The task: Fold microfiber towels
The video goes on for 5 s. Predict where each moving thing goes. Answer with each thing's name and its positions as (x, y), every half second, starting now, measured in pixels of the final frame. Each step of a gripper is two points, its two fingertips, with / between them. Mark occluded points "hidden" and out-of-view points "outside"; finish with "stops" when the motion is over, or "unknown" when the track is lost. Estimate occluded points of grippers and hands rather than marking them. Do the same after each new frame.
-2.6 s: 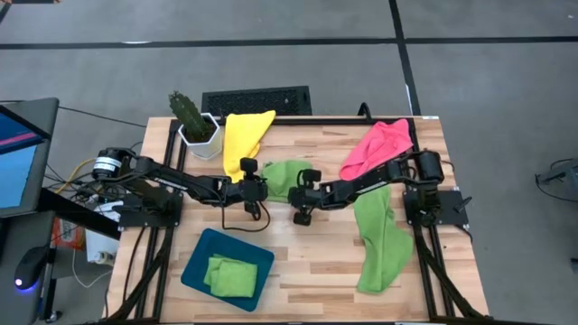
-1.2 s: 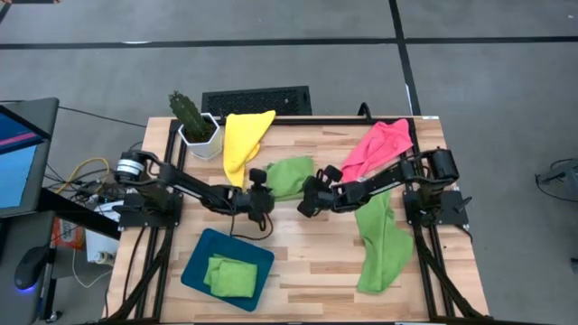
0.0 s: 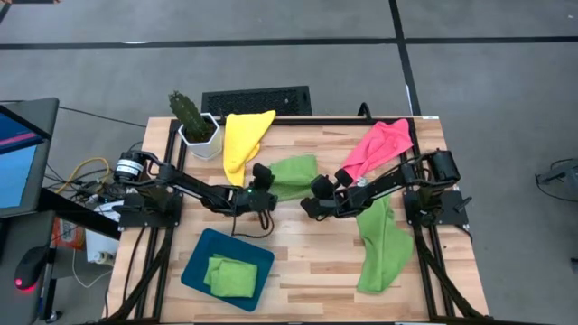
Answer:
robot's left gripper: (275, 177)/(275, 177) (275, 195)/(275, 195) (276, 167)/(276, 167) (276, 186)/(276, 186) (279, 196)/(279, 196) (280, 202)/(279, 204) (280, 194)/(277, 198) (283, 184)/(283, 184) (280, 200)/(280, 200) (281, 191)/(278, 194) (282, 185)/(278, 190)
robot's right gripper: (315, 181)/(316, 180) (315, 182)/(316, 182) (315, 182)/(316, 182) (315, 185)/(316, 184) (317, 186)/(318, 185) (317, 188)/(319, 187) (318, 189)/(319, 188) (318, 191)/(319, 189) (319, 191)/(320, 190) (319, 192)/(320, 191) (305, 197)/(308, 191)

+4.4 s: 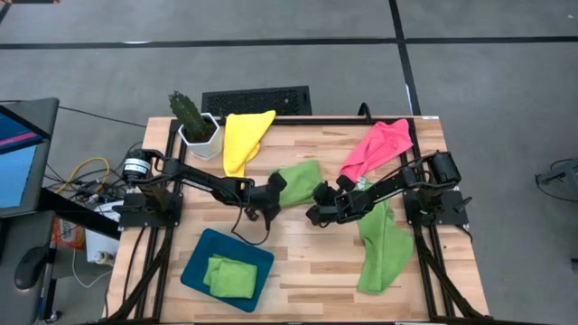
robot's left gripper: (280, 195)/(277, 198) (282, 187)/(279, 191) (282, 180)/(276, 188) (282, 177)/(276, 185) (281, 171)/(275, 178) (274, 168)/(268, 177) (281, 192)/(275, 201) (279, 189)/(277, 200) (277, 189)/(277, 199) (277, 192)/(278, 201) (284, 193)/(284, 194)
robot's right gripper: (319, 192)/(320, 191) (314, 193)/(316, 189) (287, 205)/(290, 194) stops

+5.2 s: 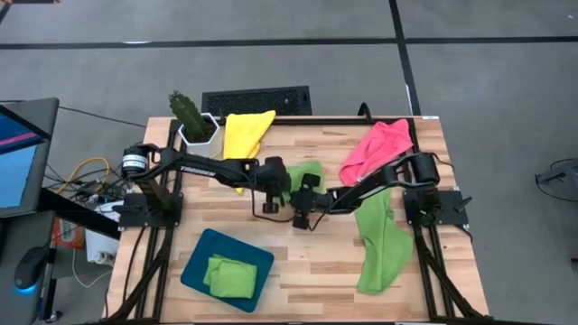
green microfiber towel: (300, 182) (301, 181) (301, 181) (299, 181) (297, 184) (295, 186) (295, 186) (295, 187) (293, 187) stops
robot's left gripper: (287, 189)/(287, 189) (291, 183)/(291, 184) (292, 179)/(292, 179) (288, 189)/(288, 189) (282, 201)/(282, 201) (281, 212)/(280, 213) (282, 210)/(278, 217) (283, 207)/(280, 212) (285, 199)/(285, 199) (293, 184)/(293, 184) (288, 184)/(288, 184)
robot's right gripper: (289, 201)/(291, 194) (293, 195)/(294, 189) (297, 182)/(299, 177) (304, 170)/(307, 166) (303, 176)/(306, 172) (300, 188)/(305, 179) (300, 195)/(305, 183) (302, 197)/(306, 184) (317, 207)/(320, 193) (309, 211)/(312, 196) (304, 208)/(305, 193)

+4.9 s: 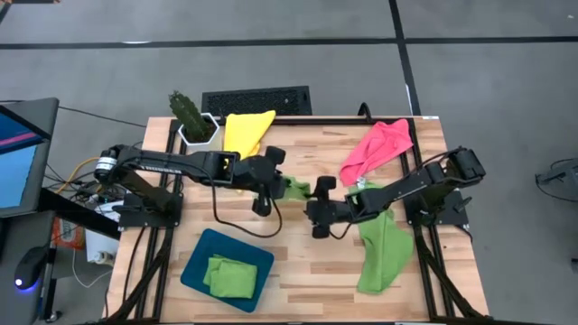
green microfiber towel: (289, 188) (286, 186) (285, 183) (283, 178) (283, 177) (280, 175) (282, 175) (286, 174) (295, 171) (306, 171) (308, 182)
robot's left gripper: (291, 185)/(291, 185) (284, 178)/(284, 178) (278, 172)/(278, 172) (273, 167)/(273, 167) (273, 167)/(273, 167) (272, 162)/(272, 162) (270, 158)/(270, 158) (271, 165)/(271, 165) (276, 155)/(276, 155) (276, 182)/(276, 182) (283, 162)/(283, 162)
robot's right gripper: (304, 210)/(305, 196) (297, 197)/(299, 182) (297, 192)/(299, 176) (304, 191)/(306, 177) (295, 190)/(296, 175) (293, 190)/(294, 175) (300, 180)/(303, 166) (305, 173)/(305, 171) (326, 146)/(326, 145) (329, 168)/(329, 167) (336, 153)/(337, 152)

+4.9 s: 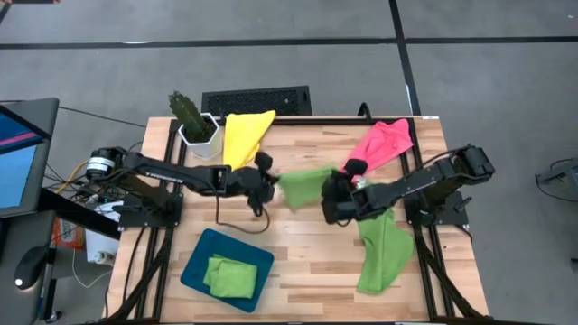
green microfiber towel: (307, 187) (311, 168) (311, 175) (319, 177) (323, 182) (319, 201) (318, 212) (319, 212) (321, 207) (323, 200) (317, 196)
robot's left gripper: (279, 178)/(279, 178) (284, 147)/(284, 147) (282, 175)/(282, 175) (282, 176)/(281, 182) (280, 159)/(280, 170) (281, 173)/(281, 185) (292, 189)/(291, 201) (306, 193)/(306, 209) (317, 206)/(316, 222) (328, 213)/(327, 229) (317, 208)/(316, 225)
robot's right gripper: (331, 166)/(331, 166) (342, 137)/(342, 137) (330, 162)/(330, 161) (333, 161)/(333, 161) (348, 126)/(349, 126) (334, 162)/(334, 162) (330, 197)/(330, 196) (329, 192)/(331, 189) (325, 189)/(327, 185) (321, 180)/(323, 176) (312, 172)/(314, 168)

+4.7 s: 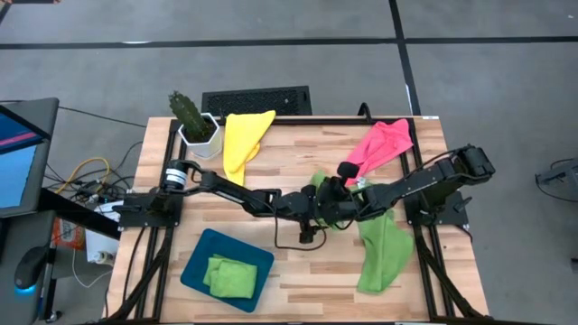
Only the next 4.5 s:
green microfiber towel: (324, 198) (312, 195) (299, 192) (313, 199) (319, 199) (318, 200) (316, 191) (315, 182) (300, 171) (293, 173)
robot's left gripper: (328, 210)/(328, 227) (305, 208)/(302, 224) (291, 201)/(290, 218) (295, 202)/(294, 219) (293, 190)/(293, 207) (288, 185)/(288, 202) (284, 186)/(284, 203) (279, 187)/(279, 204) (265, 182)/(266, 200) (253, 173)/(257, 191)
robot's right gripper: (320, 179)/(322, 175) (298, 174)/(299, 169) (305, 173)/(307, 169) (331, 189)/(334, 184) (343, 209)/(347, 197) (342, 186)/(350, 178) (336, 191)/(343, 183) (334, 177)/(335, 177) (300, 163)/(300, 163) (295, 163)/(295, 163)

